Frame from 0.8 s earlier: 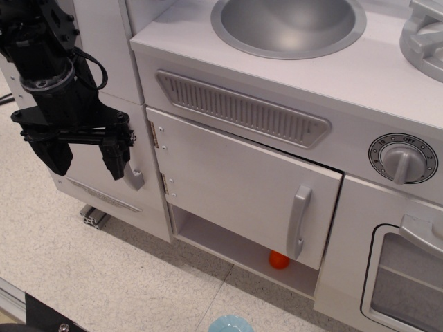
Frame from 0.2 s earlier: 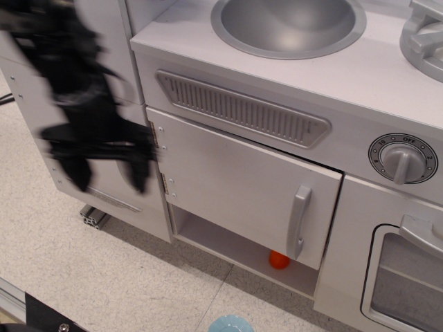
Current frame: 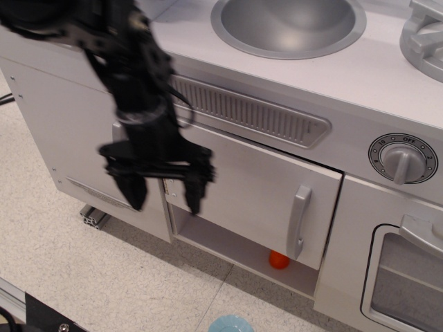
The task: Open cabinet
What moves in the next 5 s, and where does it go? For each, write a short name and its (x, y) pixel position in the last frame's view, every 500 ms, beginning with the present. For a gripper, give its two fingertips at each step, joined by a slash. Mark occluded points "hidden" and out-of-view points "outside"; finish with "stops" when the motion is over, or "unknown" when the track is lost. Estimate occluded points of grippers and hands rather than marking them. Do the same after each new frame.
white cabinet door: (242, 188) (242, 188) (242, 188) (242, 188) (241, 189) (236, 196) (228, 207) (228, 207) (228, 207) (224, 211) (188, 228)
black robot gripper: (138, 210)/(195, 214) (229, 232)/(281, 248) (261, 229)/(311, 248) (276, 227)/(313, 241) (284, 230)/(305, 237) (261, 234)/(282, 241) (222, 241)/(251, 250) (237, 182)/(288, 193) (260, 185)/(313, 198) (260, 199)/(311, 215) (210, 216)/(258, 234)

